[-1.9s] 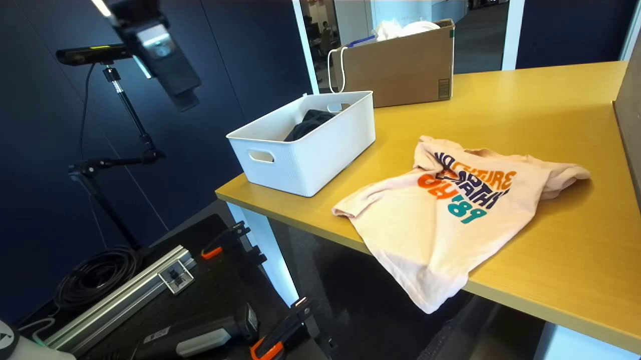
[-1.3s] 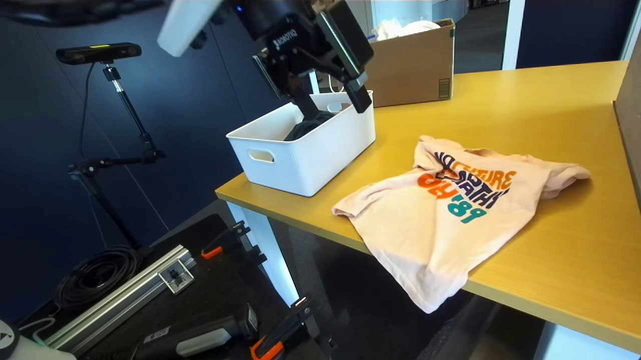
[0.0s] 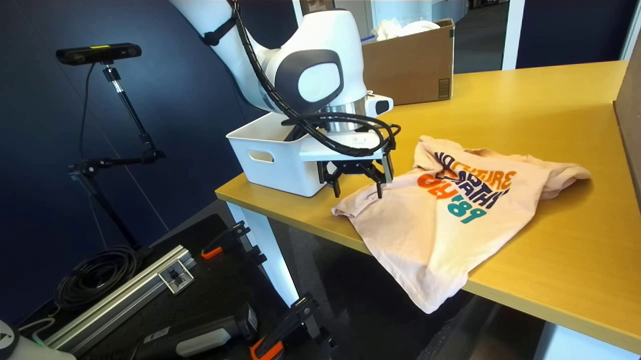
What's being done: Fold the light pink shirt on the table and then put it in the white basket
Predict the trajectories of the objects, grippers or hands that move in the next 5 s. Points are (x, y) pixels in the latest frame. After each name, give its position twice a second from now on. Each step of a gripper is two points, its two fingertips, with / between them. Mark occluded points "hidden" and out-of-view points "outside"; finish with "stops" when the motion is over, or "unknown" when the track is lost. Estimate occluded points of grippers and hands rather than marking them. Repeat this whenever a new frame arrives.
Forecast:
light pink shirt: (453, 208) (452, 208) (448, 204) (436, 195) (418, 181) (422, 182) (451, 203) stops
gripper: (378, 195)/(340, 195) (380, 203)/(346, 203) (373, 199)/(361, 199) (356, 170)/(354, 170) (350, 118)/(348, 119) (397, 113)/(394, 114) (479, 139)/(459, 142) (463, 142)/(417, 148) (417, 184)/(370, 180) (406, 216)/(364, 208) (406, 230)/(372, 223)

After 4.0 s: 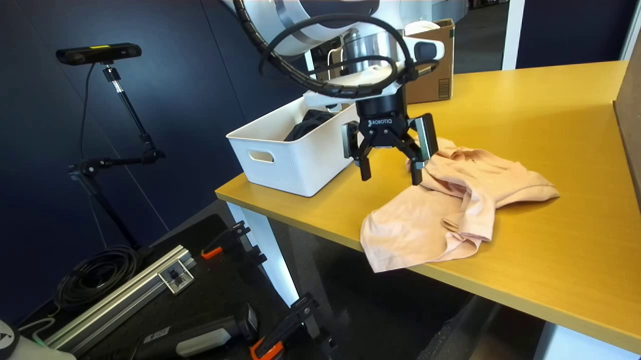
light pink shirt: (451, 204) (451, 203) (451, 201) (447, 197) (428, 181) (404, 170) (418, 182) (430, 195) stops
gripper: (417, 184)/(370, 180) (406, 216)/(364, 208) (406, 230)/(372, 223) (395, 222)/(383, 219) (374, 170)/(373, 170) (360, 120)/(359, 120) (419, 136)/(418, 136) (468, 148)/(440, 149) (455, 154)/(407, 153) (420, 201)/(381, 193) (411, 222)/(387, 215)

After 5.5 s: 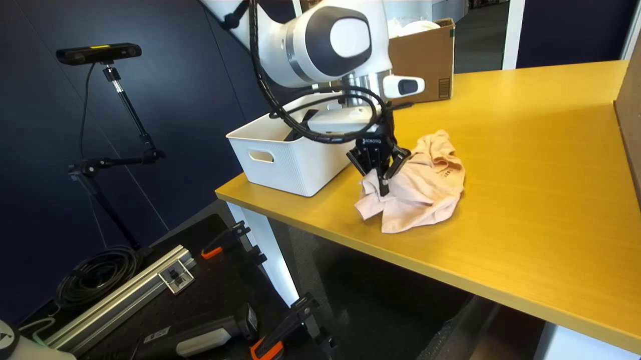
light pink shirt: (416, 185) (413, 155) (441, 171) (431, 168) (415, 161) (407, 160) (400, 160) (396, 160) (395, 163) (402, 158) (425, 134)
gripper: (384, 195)/(382, 195) (399, 129)/(397, 129) (448, 137)/(445, 137) (446, 144)/(444, 144) (412, 134)/(410, 134) (387, 142)/(380, 143) (413, 115)/(384, 121) (414, 129)/(376, 134) (409, 159)/(374, 161) (405, 173)/(381, 174) (413, 170)/(403, 170)

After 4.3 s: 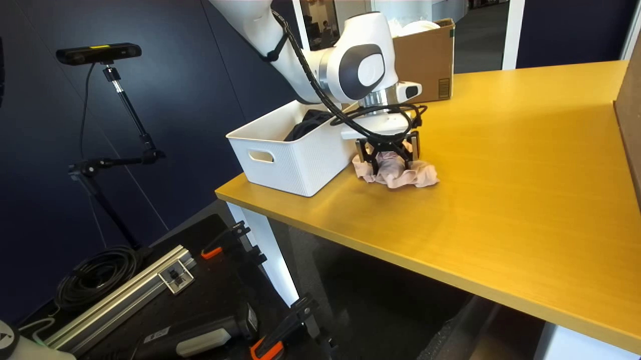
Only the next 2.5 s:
light pink shirt: (394, 166) (417, 142) (441, 119) (442, 103) (398, 103) (354, 104)
gripper: (407, 172)/(377, 173) (404, 172)/(393, 172) (448, 148)/(439, 149) (440, 52)/(431, 56) (349, 16)/(343, 20) (329, 62)/(323, 65)

